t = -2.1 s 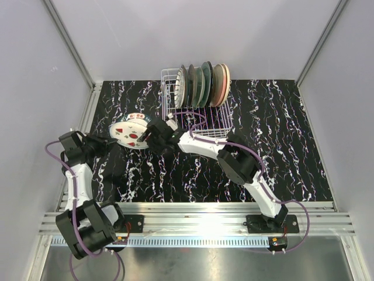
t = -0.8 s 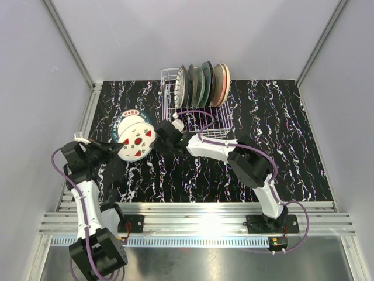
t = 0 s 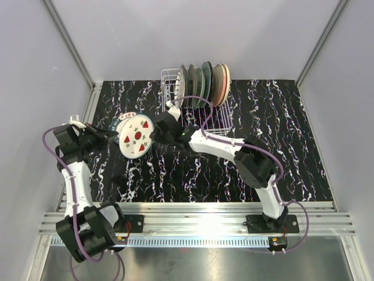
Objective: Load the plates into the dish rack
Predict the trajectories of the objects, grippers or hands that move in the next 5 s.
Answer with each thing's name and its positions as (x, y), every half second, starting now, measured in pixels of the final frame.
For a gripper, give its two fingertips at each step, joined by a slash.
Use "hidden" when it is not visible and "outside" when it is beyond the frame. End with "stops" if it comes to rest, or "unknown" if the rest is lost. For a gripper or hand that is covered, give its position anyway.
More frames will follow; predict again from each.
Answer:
white watermelon-pattern plate: (137, 136) (148, 121) (156, 86) (172, 85) (178, 89) (171, 97) (171, 95) hidden hidden hidden hidden
robot's left gripper: (117, 132)/(117, 132) (116, 126)/(116, 126) (122, 121)/(122, 120) (125, 122)/(125, 122) (125, 124)/(125, 124) (125, 123)/(125, 123) (126, 123)/(126, 123) (126, 124)/(126, 124) stops
robot's right gripper: (152, 136)/(153, 136) (162, 118)/(162, 118) (171, 83)/(172, 83) (186, 74)/(187, 75) (189, 74)/(190, 73) (181, 79)/(181, 79) (182, 78)/(182, 78) (182, 72)/(182, 72) (181, 75)/(181, 75) (180, 75)/(181, 75) (180, 79)/(180, 79)

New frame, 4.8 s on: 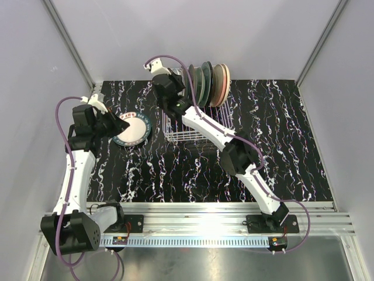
robot's left gripper: (129, 123)/(129, 123) (129, 123)/(129, 123) (130, 124)/(130, 124) (132, 124)/(132, 124) (134, 126)/(134, 126) (135, 126)/(135, 126) (135, 127)/(135, 127) (135, 127)/(135, 127) (122, 129)/(134, 123) (111, 140)/(123, 129) (112, 149)/(120, 137)
robot's right gripper: (180, 77)/(180, 77) (180, 80)/(180, 80) (182, 78)/(182, 78) (181, 74)/(182, 74) (181, 80)/(181, 80) (181, 78)/(181, 78) (178, 75)/(181, 74) (175, 73)/(181, 71) (170, 68)/(182, 64) (190, 103)/(201, 101) (205, 124)/(212, 124)

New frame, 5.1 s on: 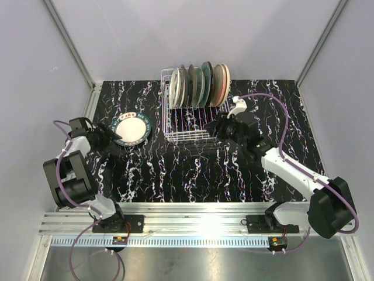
white plate with lettered green rim: (131, 129) (131, 129) (131, 129) (131, 129) (128, 125) (128, 121) (138, 110) (160, 113) (168, 114) (171, 111) (176, 83)
robot's left gripper: (113, 148)/(120, 137) (117, 148)/(122, 140) (118, 145)/(121, 140) (120, 143)/(121, 141) (117, 135)/(117, 135) (113, 130)/(113, 130) (118, 116)/(118, 115) (143, 114)/(143, 114) (146, 115)/(146, 115) (137, 116)/(147, 114) (113, 122)/(130, 115)
robot's right gripper: (206, 126)/(213, 126) (209, 124)/(215, 125) (209, 125)/(215, 125) (213, 125)/(217, 125) (214, 127)/(219, 128) (211, 127)/(216, 128) (183, 127)/(190, 125) (175, 110)/(185, 109) (181, 116)/(182, 116) (183, 117)/(184, 117) (188, 87)/(189, 87)

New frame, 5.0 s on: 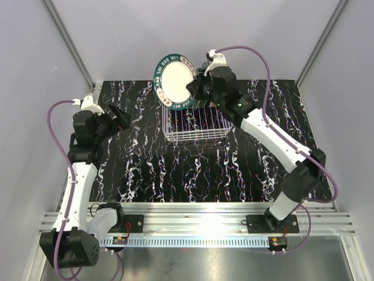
white plate with lettered green rim: (176, 82) (168, 69) (165, 79) hidden hidden hidden hidden hidden (171, 88) stops
robot's left gripper: (113, 122)/(130, 115) (113, 125)/(131, 117) (116, 125)/(134, 117) (117, 125)/(136, 118) (120, 126)/(139, 120) (120, 125)/(139, 119) (118, 124)/(138, 119) (115, 124)/(135, 118) (110, 123)/(130, 117) (109, 123)/(130, 118) (108, 130)/(130, 125)
robot's right gripper: (188, 86)/(189, 86) (178, 74)/(179, 74) (176, 80)/(176, 80) (173, 86)/(174, 86) (172, 88)/(173, 88) (171, 88)/(173, 88) (167, 88)/(171, 88) (164, 81)/(173, 80) (165, 74)/(179, 71) (223, 85)/(241, 87) (242, 105)/(261, 110)

